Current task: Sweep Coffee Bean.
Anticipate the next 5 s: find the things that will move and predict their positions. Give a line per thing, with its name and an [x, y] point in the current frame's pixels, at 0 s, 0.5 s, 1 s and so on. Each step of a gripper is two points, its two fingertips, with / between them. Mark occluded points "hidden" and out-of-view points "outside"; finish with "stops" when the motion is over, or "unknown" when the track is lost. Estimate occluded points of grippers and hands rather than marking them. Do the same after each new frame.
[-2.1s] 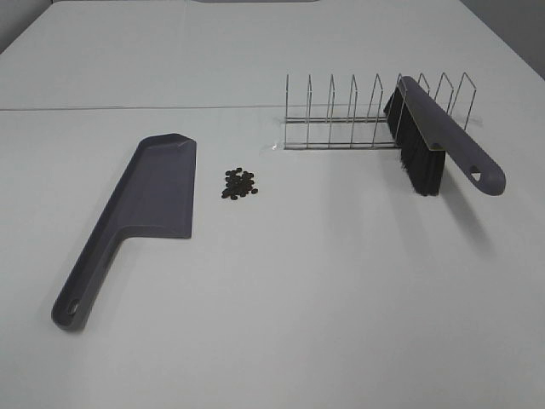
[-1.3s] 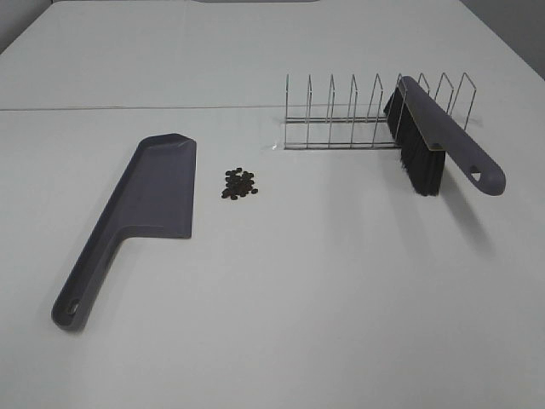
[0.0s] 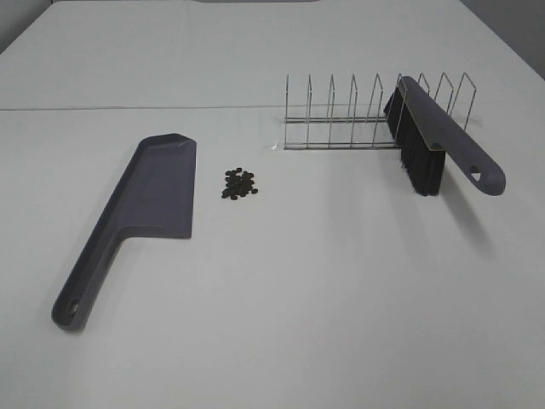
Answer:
left gripper: outside outside outside outside outside outside [4, 211]/[31, 213] [32, 250]/[84, 252] [53, 252]/[96, 256] [75, 255]/[109, 259] [89, 252]/[117, 257]

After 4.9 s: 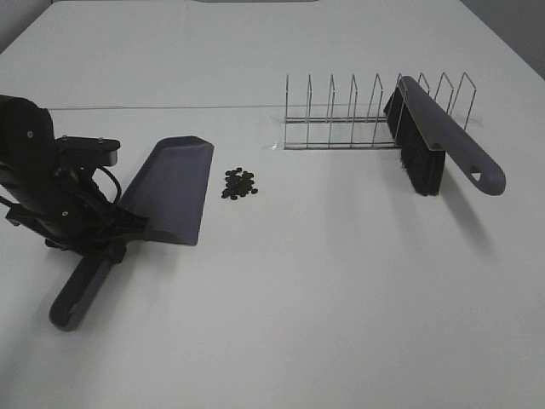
dark grey dustpan: [143, 219] [141, 201] [139, 183] [138, 175] [139, 175] [140, 172] [141, 170] [141, 170] [141, 170] [140, 172] [138, 182]
grey hand brush with black bristles: [437, 140] [437, 140] [437, 140] [437, 140] [437, 140] [437, 140] [438, 140] [440, 140] [444, 130] [462, 59] [467, 78]
left gripper: [90, 256]/[118, 262] [87, 241]/[115, 245] [84, 225]/[113, 229] [83, 216]/[113, 221] [83, 216]/[113, 221] [84, 214]/[114, 218] [85, 212]/[115, 216] [85, 212]/[115, 216] [85, 212]/[115, 217] [84, 214]/[114, 218] [83, 223]/[113, 227]
right gripper: outside outside outside outside [477, 49]/[522, 51] [445, 69]/[486, 69] [418, 103]/[455, 101] [416, 134]/[446, 130] [418, 131]/[444, 128] [433, 52]/[462, 48] [435, 76]/[467, 71]

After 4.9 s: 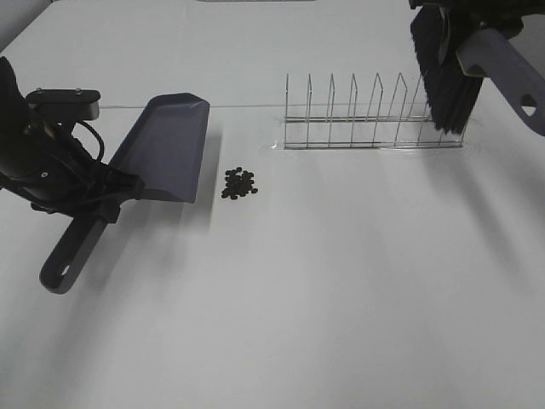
dark grey dustpan: [138, 177] [140, 216] [152, 222] [152, 222] [152, 222] [152, 222] [152, 222] [153, 218] [155, 197] [156, 184] [157, 184]
grey hand brush with black bristles: [473, 65] [427, 168] [391, 208] [312, 205] [245, 180] [275, 103] [407, 51] [510, 80] [485, 132] [466, 161] [453, 150]
pile of coffee beans: [239, 184] [239, 184] [239, 184] [235, 185] [167, 206] [150, 211] [150, 210] [150, 206] [151, 186] [152, 174] [152, 174]
left gripper: [83, 218]/[112, 222] [86, 253]/[114, 258] [99, 260]/[126, 265] [99, 260]/[126, 265] [99, 260]/[127, 265] [99, 260]/[127, 265] [99, 260]/[127, 265] [99, 256]/[127, 261] [100, 239]/[130, 243] [101, 227]/[132, 231] [101, 228]/[132, 232]
right gripper: [443, 62]/[474, 58] [387, 165]/[418, 160] [354, 206]/[381, 200] [280, 205]/[306, 199] [214, 180]/[242, 173] [237, 96]/[266, 89] [365, 43]/[400, 36] [477, 86]/[514, 78] [452, 131]/[484, 126] [435, 161]/[463, 157] [426, 152]/[453, 148]

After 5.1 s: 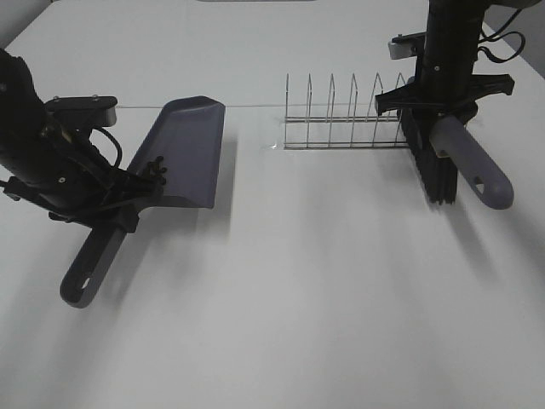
dark grey dustpan: [157, 184] [157, 185] [157, 185] [158, 185] [159, 184] [179, 197] [186, 226] stops
grey hand brush with black bristles: [450, 147] [436, 144] [430, 141] stops
pile of coffee beans: [152, 174] [153, 175] [153, 175] [154, 175] [156, 175] [175, 186] [180, 215] [178, 219] stops
left gripper: [101, 228]/[132, 232] [101, 228]/[132, 233] [101, 228]/[132, 233] [102, 228]/[133, 233] [104, 228]/[136, 233] [124, 240]/[156, 245] [134, 263]/[164, 267] [117, 247]/[164, 250] [12, 203]/[73, 213] outside outside
right gripper: [423, 149]/[450, 146] [414, 142]/[441, 139] [404, 130]/[445, 130] [409, 97]/[464, 92] [405, 60]/[463, 57] [433, 88]/[495, 85] [501, 169]/[543, 165] outside outside outside outside

